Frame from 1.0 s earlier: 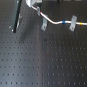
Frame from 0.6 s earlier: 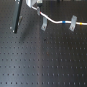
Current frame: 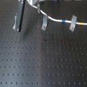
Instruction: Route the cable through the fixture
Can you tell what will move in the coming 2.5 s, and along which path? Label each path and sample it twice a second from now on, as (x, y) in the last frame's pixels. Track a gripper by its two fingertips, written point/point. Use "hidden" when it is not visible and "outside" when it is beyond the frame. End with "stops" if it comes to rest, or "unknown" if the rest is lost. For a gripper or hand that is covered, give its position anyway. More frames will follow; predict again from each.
white cable with colored bands: (55, 20) (56, 21) (56, 20) (57, 20) (57, 21) (56, 22)
robot gripper: (39, 13)/(39, 11) (39, 13)/(40, 11) (40, 12)/(40, 10) (41, 13)/(42, 11) (41, 15)/(41, 13) (40, 18)/(40, 15)

